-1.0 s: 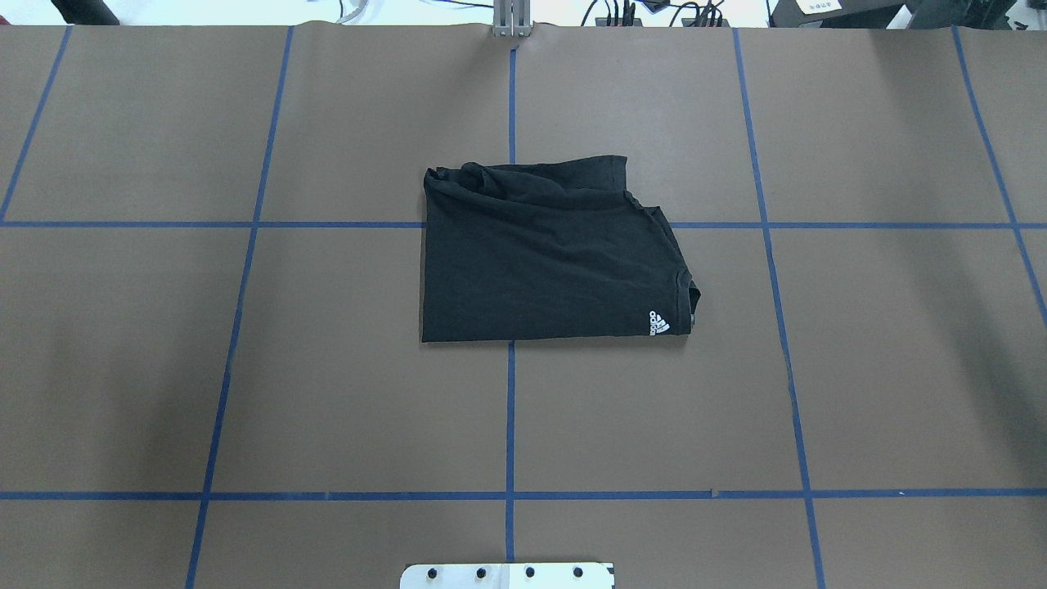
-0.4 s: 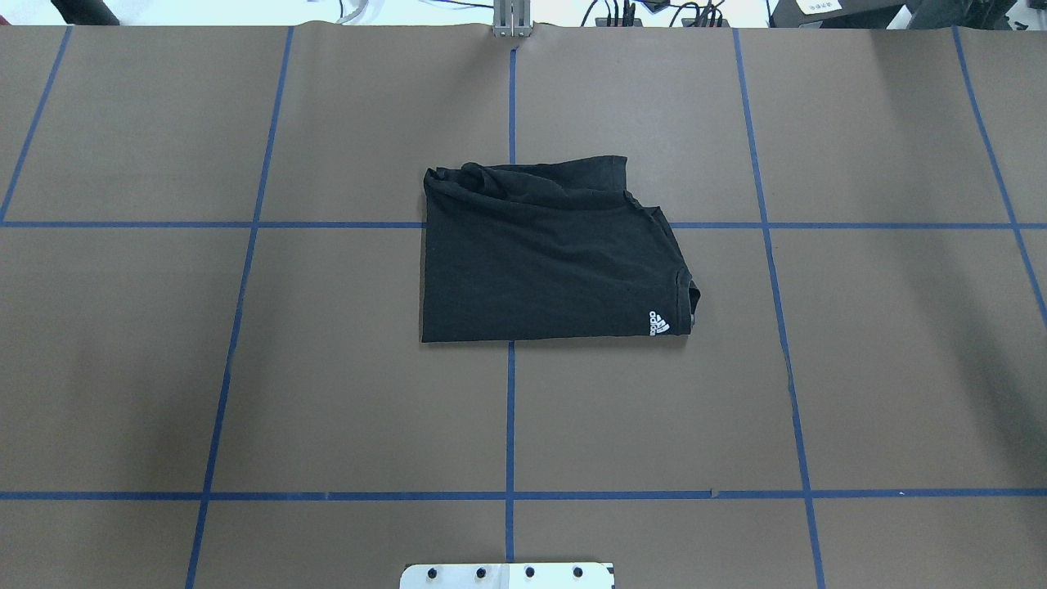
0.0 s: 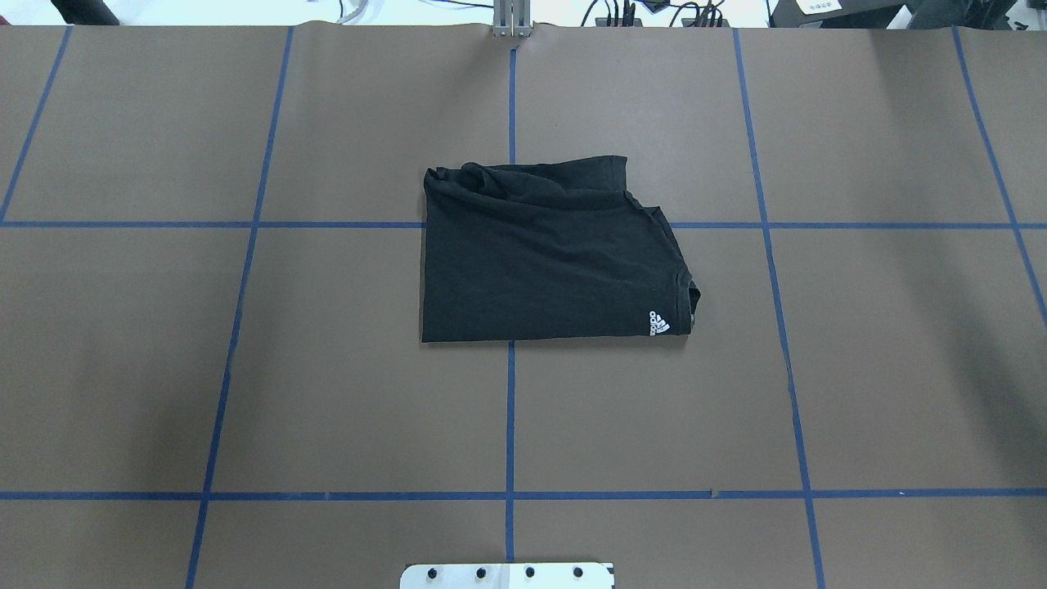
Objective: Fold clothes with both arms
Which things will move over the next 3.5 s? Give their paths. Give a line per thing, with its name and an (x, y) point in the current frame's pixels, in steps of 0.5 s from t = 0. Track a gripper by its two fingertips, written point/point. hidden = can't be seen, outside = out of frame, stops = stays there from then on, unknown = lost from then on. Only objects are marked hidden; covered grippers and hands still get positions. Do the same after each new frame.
robot's right gripper: outside outside outside outside outside (1038, 214)/outside stops

